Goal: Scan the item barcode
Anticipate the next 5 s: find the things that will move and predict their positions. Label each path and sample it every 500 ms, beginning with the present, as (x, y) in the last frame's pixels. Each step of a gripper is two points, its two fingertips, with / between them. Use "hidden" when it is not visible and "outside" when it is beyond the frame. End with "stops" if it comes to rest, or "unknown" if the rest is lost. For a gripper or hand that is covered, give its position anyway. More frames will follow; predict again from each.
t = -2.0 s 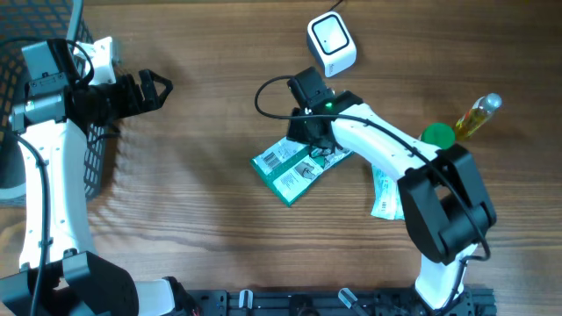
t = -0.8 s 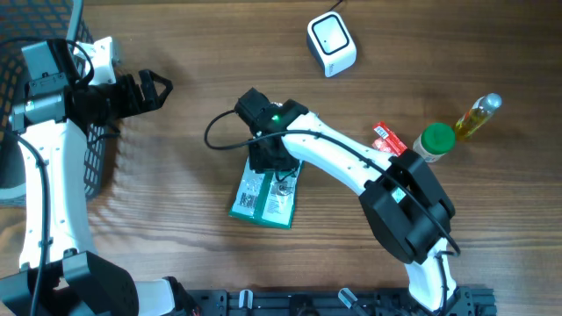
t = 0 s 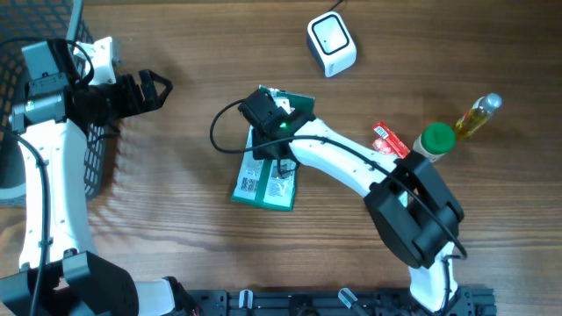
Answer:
green 3M gloves packet: (273, 147) (273, 147) (273, 147) (273, 147) (273, 147) (273, 147) (272, 147) (271, 147) (275, 148) (279, 147) (288, 144)
robot's left gripper: (132, 95)/(169, 87) (132, 95)/(169, 87) (132, 95)/(169, 87) (132, 95)/(169, 87) (131, 86)/(168, 77) (210, 104)/(241, 102) (231, 118)/(233, 117) (248, 135)/(250, 135) (254, 137)/(256, 136) (257, 136)/(258, 136) (263, 136)/(263, 136)
robot's right gripper: (260, 146)/(280, 145) (286, 143)/(321, 143) (280, 151)/(312, 152) (276, 171)/(295, 173) (278, 171)/(294, 174) (277, 171)/(293, 173) (275, 171)/(293, 173) (278, 165)/(297, 167) (286, 160)/(305, 163) (290, 159)/(309, 162) (291, 162)/(310, 164)

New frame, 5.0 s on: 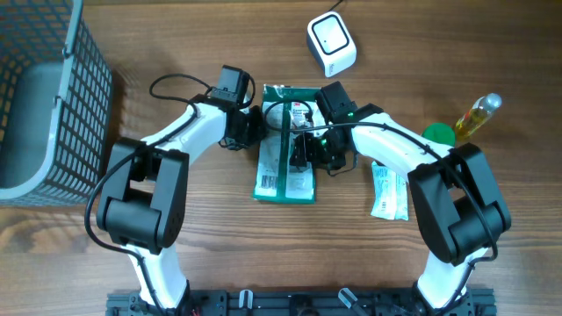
green 3M gloves packet: (288, 144) (289, 140) (290, 142) (295, 142) (291, 146) (290, 144) (289, 142) (287, 140) (285, 128) (291, 80) (297, 46)
robot's left gripper: (263, 136)/(263, 136) (262, 136)/(262, 136) (259, 139)/(264, 137) (269, 138)/(274, 137) (269, 138)/(275, 137) (269, 138)/(275, 137) (269, 138)/(276, 137) (232, 128)/(262, 117) (206, 122)/(237, 106) stops
robot's right gripper: (291, 162)/(310, 164) (288, 156)/(311, 158) (300, 142)/(325, 146) (300, 146)/(321, 149) (291, 156)/(305, 159) (274, 161)/(285, 163) (283, 158)/(283, 158) (285, 156)/(285, 156) (279, 150)/(279, 150) (303, 82)/(303, 81) (326, 35)/(326, 35)

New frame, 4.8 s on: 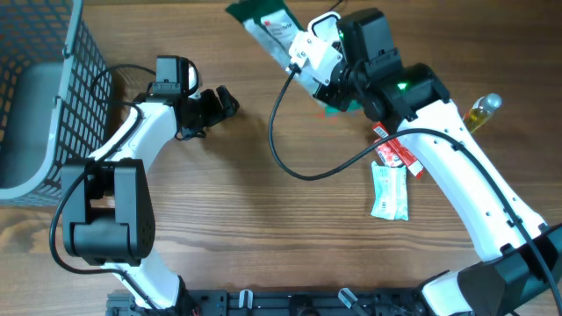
green 3M gloves packet: (295, 51) (301, 40) (306, 29) (312, 18) (299, 30) (288, 42) (289, 42) (314, 40) (348, 140) (348, 168) (343, 171)
robot's right gripper: (318, 67)/(319, 67) (322, 13)/(322, 13) (317, 17)/(317, 17) (316, 18)/(316, 18) (305, 40)/(306, 40) (295, 57)/(295, 56) (305, 50)/(305, 49) (322, 45)/(322, 44) (353, 158)/(354, 158) (336, 167)/(371, 168) (331, 164)/(374, 166)

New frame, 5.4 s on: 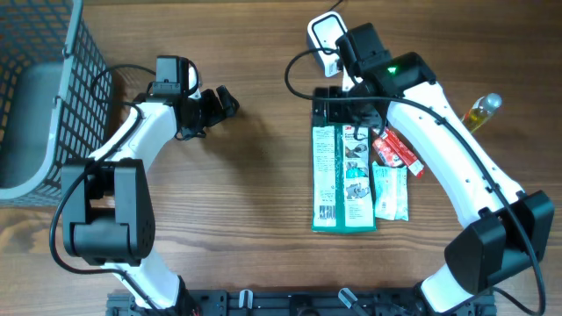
robot's left gripper: (206, 122)/(237, 106) (206, 123)/(237, 106) (206, 123)/(237, 106) (172, 76)/(212, 63) (104, 133)/(158, 123) (100, 191)/(154, 191) (86, 175)/(142, 185) (124, 152)/(171, 160) (147, 158)/(188, 157) (150, 171)/(189, 163) (149, 171)/(189, 163)
robot's right gripper: (314, 113)/(357, 115) (308, 96)/(351, 99) stops

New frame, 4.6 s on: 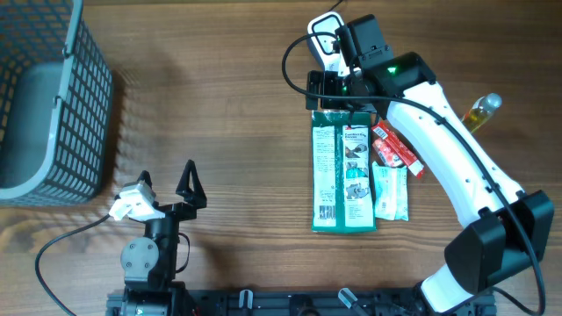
robot's right gripper: (308, 95)/(351, 98) (308, 95)/(351, 98) (308, 95)/(351, 98) (308, 95)/(351, 98) (327, 77)/(376, 78) (404, 116)/(461, 104) (429, 154)/(493, 128) (412, 170)/(469, 150) (383, 171)/(427, 159) (392, 167)/(439, 159) (393, 167)/(439, 159)

